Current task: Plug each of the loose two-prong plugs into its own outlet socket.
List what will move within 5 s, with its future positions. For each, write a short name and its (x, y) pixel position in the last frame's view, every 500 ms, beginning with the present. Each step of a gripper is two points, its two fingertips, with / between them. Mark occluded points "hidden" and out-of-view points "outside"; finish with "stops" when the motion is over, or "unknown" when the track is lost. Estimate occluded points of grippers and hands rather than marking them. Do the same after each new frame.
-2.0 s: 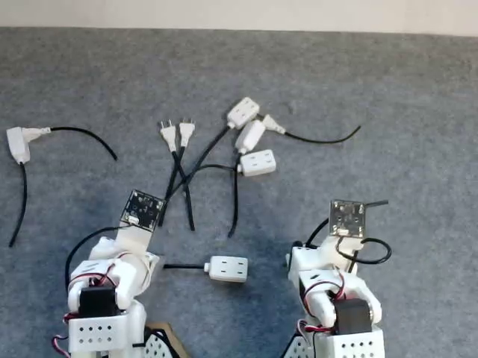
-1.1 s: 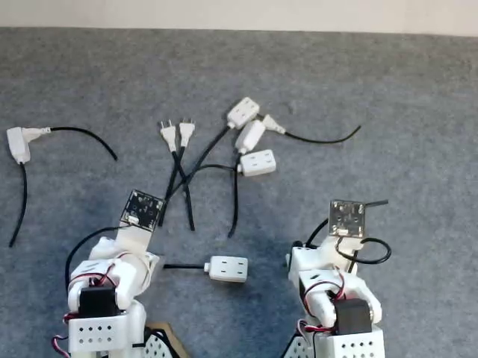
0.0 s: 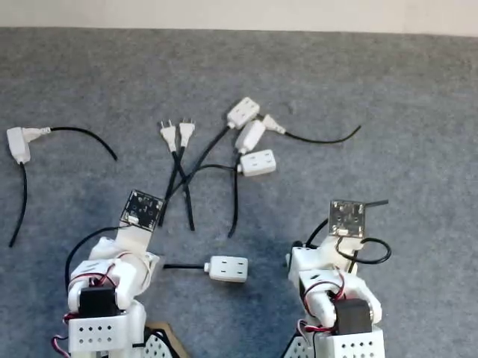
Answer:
white two-prong plug with black cord: (335, 222) (335, 222) (335, 222) (330, 198) (325, 185) (316, 163) (290, 164) (320, 157) (348, 152) (334, 159) (335, 167)
left gripper: (164, 258)/(161, 255) (164, 258)/(161, 255) (164, 257)/(162, 254) (166, 230)/(163, 227) (150, 219)/(147, 216) (151, 216)/(149, 213) (140, 208)/(138, 205) (185, 225)/(184, 222) (259, 247)/(259, 244) (273, 239)/(274, 236) (276, 228)/(277, 225)
right gripper: (297, 243)/(308, 246) (297, 243)/(308, 246) (297, 243)/(308, 246) (294, 220)/(305, 222) (301, 218)/(311, 216) (292, 203)/(304, 201) (267, 201)/(278, 200) (288, 185)/(299, 186) (304, 170)/(315, 174) (288, 177)/(299, 180) (287, 184)/(298, 187)

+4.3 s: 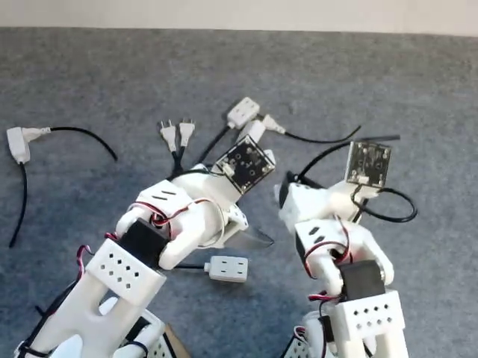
white two-prong plug with black cord: (333, 156) (334, 164) (325, 162) (309, 155) (294, 154) (278, 152) (279, 175) (318, 199) (353, 210) (360, 213) (364, 215)
left gripper: (272, 244)/(273, 241) (275, 233)/(276, 230) (268, 223)/(269, 220) (251, 210)/(252, 207) (225, 193)/(225, 189) (232, 218)/(232, 214) (235, 222)/(235, 219) (235, 217)/(236, 214) stops
right gripper: (289, 174)/(300, 177) (287, 181)/(298, 184) (278, 183)/(290, 185) (266, 183)/(277, 184) (257, 188)/(269, 187) (242, 185)/(253, 183) (234, 193)/(243, 189) (274, 209)/(283, 204) (317, 226)/(331, 214) (322, 234)/(353, 207) (327, 234)/(356, 202)

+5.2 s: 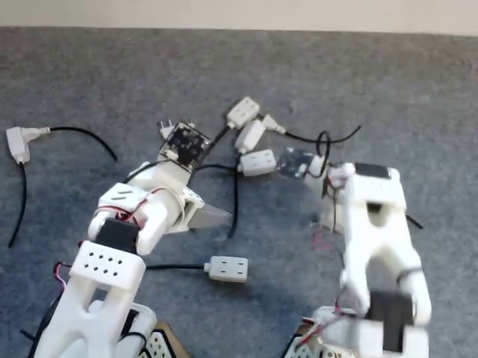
white two-prong plug with black cord: (364, 215) (364, 215) (364, 216) (346, 217) (289, 223) (232, 258) (241, 264) (243, 255) (247, 249) (252, 249) (248, 257)
left gripper: (231, 218)/(232, 215) (226, 213)/(228, 210) (226, 213)/(228, 210) (223, 211)/(225, 208) (209, 206)/(209, 202) (199, 208)/(199, 205) (207, 206)/(207, 202) (211, 196)/(210, 191) (217, 194)/(216, 189) (214, 195)/(213, 190) (169, 180)/(166, 176)
right gripper: (329, 229)/(345, 200) (331, 227)/(336, 204) (333, 225)/(334, 213) (320, 214)/(322, 205) (265, 211)/(271, 203) (210, 236)/(217, 230) (211, 240)/(219, 233) (215, 230)/(223, 223) (219, 222)/(228, 215) (224, 220)/(233, 213) (229, 230)/(238, 224)

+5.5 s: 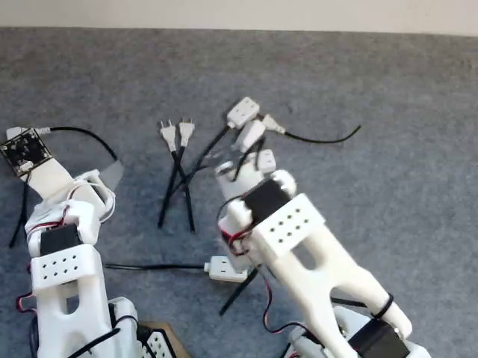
white two-prong plug with black cord: (243, 265) (240, 257) (238, 249) (235, 242) (258, 218) (270, 204) (281, 207) (281, 207) (281, 207) (281, 207) (281, 221)
left gripper: (123, 166)/(119, 161) (152, 175)/(149, 171) (180, 184)/(179, 180) (209, 194)/(208, 190) (211, 194)/(210, 198) (216, 200)/(215, 195) (211, 198)/(211, 194) (174, 193)/(173, 189) (137, 188)/(136, 183) (139, 190)/(137, 186) (147, 193)/(147, 189)
right gripper: (233, 240)/(242, 235) (227, 232)/(237, 226) (221, 223)/(232, 217) (215, 215)/(226, 208) (226, 203)/(236, 197) (286, 213)/(301, 196) (338, 217)/(357, 198) (291, 222)/(306, 199) (243, 227)/(255, 201) (245, 221)/(251, 204) (245, 211)/(251, 200)

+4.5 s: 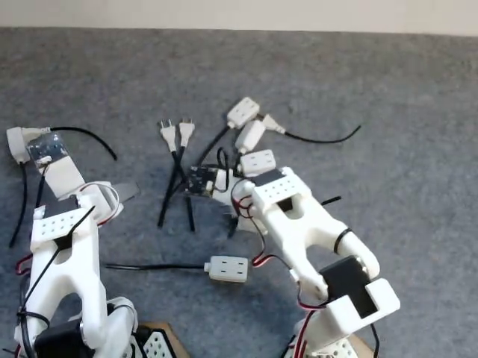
white two-prong plug with black cord: (281, 207) (281, 221) (268, 240) (256, 259) (251, 262) (241, 256) (251, 245) (257, 238) (259, 237) (259, 239) (260, 244)
left gripper: (139, 190)/(137, 186) (147, 193)/(147, 189) (181, 186)/(181, 182) (207, 178)/(206, 174) (210, 199)/(208, 194) (207, 204)/(206, 200) (213, 201)/(211, 196) (216, 197)/(213, 192) (218, 199)/(216, 193) (224, 209)/(221, 202) (198, 192)/(196, 187)
right gripper: (245, 221)/(251, 204) (245, 211)/(251, 200) (236, 220)/(243, 212) (228, 239)/(237, 231) (222, 241)/(231, 233) (211, 235)/(220, 229) (218, 226)/(227, 219) (224, 217)/(232, 210) (226, 211)/(234, 204) (227, 209)/(235, 201) (229, 219)/(237, 212)

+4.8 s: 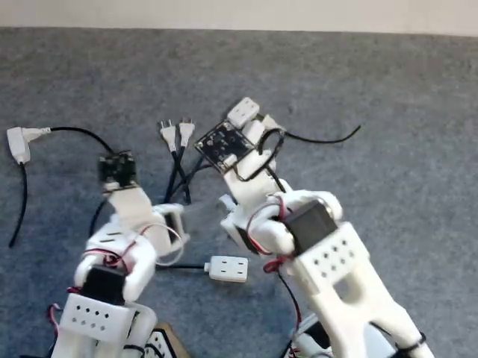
white two-prong plug with black cord: (258, 239) (261, 253) (252, 245) (241, 237) (237, 236) (242, 243) (248, 250) (250, 251) (249, 251) (255, 254) (245, 252)
left gripper: (217, 210)/(214, 204) (171, 166)/(167, 161) (143, 191)/(138, 187) (151, 194)/(147, 190) (165, 194)/(162, 190) (187, 190)/(185, 186) (208, 186)/(208, 181) (215, 197)/(215, 192) (220, 205)/(219, 201) (152, 171)/(149, 166) (148, 169)/(145, 165)
right gripper: (227, 211)/(235, 204) (232, 232)/(240, 225) (227, 233)/(236, 227) (217, 221)/(226, 214) (213, 215)/(222, 208) (217, 219)/(227, 213) (222, 224)/(232, 217) (223, 223)/(233, 217) (223, 222)/(233, 216) (231, 233)/(240, 227) (228, 239)/(237, 233)

